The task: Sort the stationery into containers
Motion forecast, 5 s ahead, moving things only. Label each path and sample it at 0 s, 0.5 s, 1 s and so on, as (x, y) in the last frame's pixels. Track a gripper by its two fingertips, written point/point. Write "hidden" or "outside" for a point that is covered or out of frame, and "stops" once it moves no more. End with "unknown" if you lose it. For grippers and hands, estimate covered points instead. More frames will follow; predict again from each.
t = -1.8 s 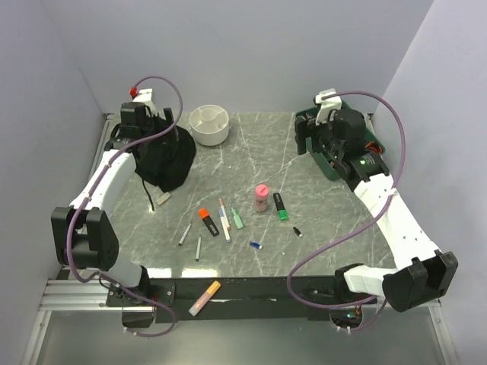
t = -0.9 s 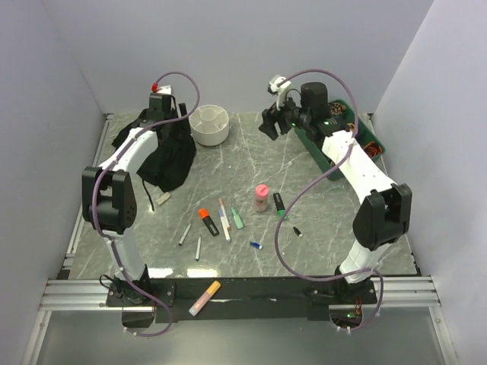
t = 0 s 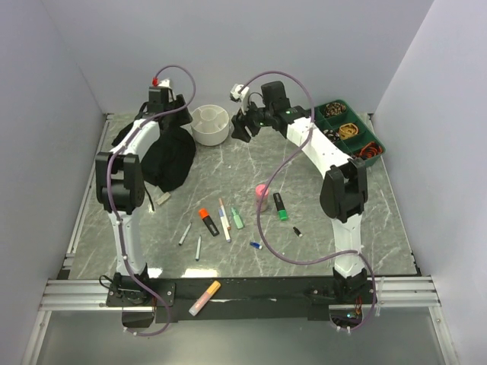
white round divided organizer: (209, 125) (210, 125) (216, 131) (232, 156) stops
pink-capped jar: (262, 198) (262, 198) (262, 198) (262, 198) (262, 198) (262, 198) (262, 198) (262, 198) (262, 197) (248, 153) (241, 140)
robot's left gripper: (180, 123)/(192, 119) (187, 126)/(195, 124) (195, 125)/(195, 125) (214, 143)/(214, 143) (208, 146)/(222, 147) (192, 125)/(217, 127) (174, 130)/(199, 131) (167, 130)/(193, 130) (167, 135)/(192, 134) (163, 136)/(188, 135) (155, 141)/(181, 139)
robot's right gripper: (232, 136)/(239, 124) (237, 131)/(245, 118) (245, 128)/(253, 116) (257, 134)/(265, 122) (263, 156)/(271, 142) (266, 181)/(273, 161) (258, 201)/(263, 181) (257, 202)/(262, 183) (257, 197)/(260, 188) (247, 159)/(250, 148) (237, 140)/(241, 129)

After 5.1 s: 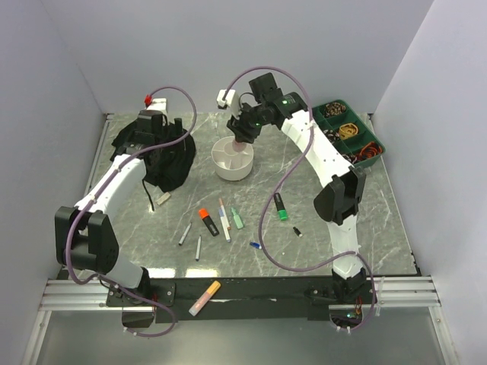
pink-capped jar: (240, 139) (235, 138) (232, 145) (232, 148) stops
robot's left gripper: (155, 143)/(180, 142) (154, 146)/(179, 144) (152, 146)/(178, 144) (153, 146)/(178, 144) (153, 146)/(178, 144) (161, 156)/(185, 160) (183, 191)/(202, 191) (186, 216)/(205, 213) (194, 217)/(208, 215) (198, 218)/(209, 216) (200, 218)/(211, 217)
robot's right gripper: (236, 141)/(240, 130) (231, 139)/(235, 128) (230, 144)/(233, 134) (228, 145)/(232, 134) (224, 143)/(233, 126) (259, 170)/(273, 155) (267, 180)/(285, 172) (274, 178)/(293, 172) stops

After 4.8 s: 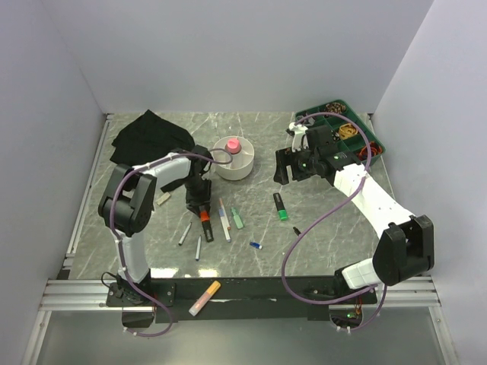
black highlighter with orange cap: (207, 226) (208, 218) (209, 210) (207, 199) (201, 167) (215, 129) (222, 127) (223, 133) (228, 139) (231, 144) (231, 144)
white pen with grey cap: (185, 234) (181, 230) (178, 227) (174, 223) (172, 220) stops
thin white pen: (199, 248) (187, 255) (176, 263) (166, 269) stops
robot's left gripper: (201, 216)/(209, 215) (198, 221)/(208, 221) (207, 211)/(212, 211) (206, 190)/(211, 191) (200, 150)/(205, 151) (212, 120)/(216, 121) (218, 117)/(223, 118) (219, 125)/(223, 126) (216, 128)/(226, 130) (190, 131)/(206, 133) (201, 180)/(215, 187)
robot's right gripper: (275, 179)/(293, 173) (276, 180)/(294, 174) (276, 179)/(294, 174) (276, 178)/(294, 172) (275, 173)/(293, 167) (276, 172)/(293, 164) (277, 172)/(294, 163) (277, 172)/(294, 164) (277, 174)/(294, 165) (279, 186)/(297, 178) (278, 203)/(293, 197)

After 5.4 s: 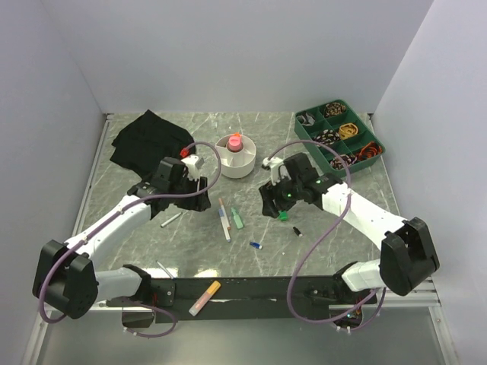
peach highlighter with yellow-orange cap: (205, 298) (205, 298) (205, 298) (206, 298) (207, 297) (209, 295) (210, 294) (210, 294) (211, 294) (215, 286) (227, 265)
robot's left gripper: (195, 202)/(210, 205) (200, 236)/(214, 238) (198, 271)/(212, 274) (199, 281)/(213, 285) (205, 285)/(218, 290) (214, 281)/(227, 289) (217, 279)/(230, 290) (215, 280)/(228, 292) (213, 285)/(225, 296) (220, 289)/(225, 293) (238, 264)/(239, 265)
robot's right gripper: (263, 213)/(276, 203) (262, 197)/(276, 186) (264, 199)/(278, 188) (271, 194)/(285, 182) (276, 201)/(291, 189) (280, 207)/(295, 195) (281, 205)/(296, 195) (283, 204)/(298, 193) (283, 204)/(299, 193) (284, 206)/(300, 196) (287, 202)/(303, 191)

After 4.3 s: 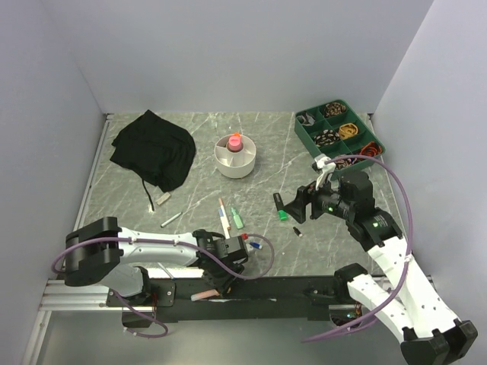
peach highlighter with yellow-orange cap: (211, 294) (223, 272) (236, 251) (224, 201) (213, 152) (202, 108) (201, 112) (216, 126) (219, 125) (220, 126) (221, 134)
robot's left gripper: (217, 287)/(224, 294) (233, 273)/(234, 274) (246, 244)/(247, 246) (237, 150)/(239, 151) (209, 105)/(210, 105) (204, 104)/(206, 104) (203, 107)/(204, 107) (217, 121)/(219, 121) (218, 115)/(219, 116) (222, 119)/(223, 119) (222, 128)/(223, 128)
robot's right gripper: (284, 206)/(299, 196) (285, 207)/(301, 196) (293, 198)/(310, 188) (291, 195)/(308, 187) (292, 184)/(309, 174) (298, 184)/(317, 173) (298, 183)/(316, 174) (295, 185)/(313, 176) (294, 181)/(311, 172) (292, 170)/(310, 162) (288, 170)/(306, 162)

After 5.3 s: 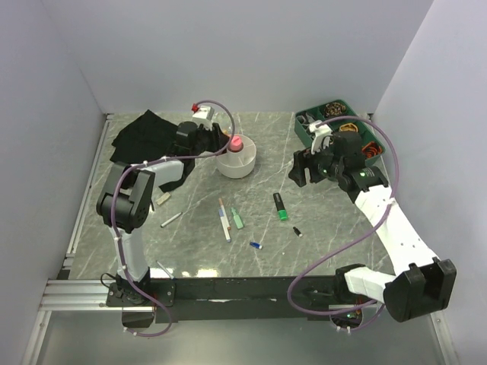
robot's left gripper: (221, 136)/(229, 138) (204, 121)/(217, 124) (189, 140)/(205, 143) (183, 180)/(200, 180) (220, 169)/(231, 185) (282, 172)/(273, 190) (286, 197)/(274, 210) (290, 204)/(277, 216) (284, 215)/(276, 223) (285, 214)/(278, 224) (283, 208)/(277, 218)
robot's right gripper: (289, 175)/(307, 166) (289, 178)/(307, 169) (282, 178)/(299, 168) (276, 186)/(293, 181) (279, 189)/(295, 190) (334, 161)/(349, 172) (328, 173)/(342, 184) (326, 172)/(338, 183) stops

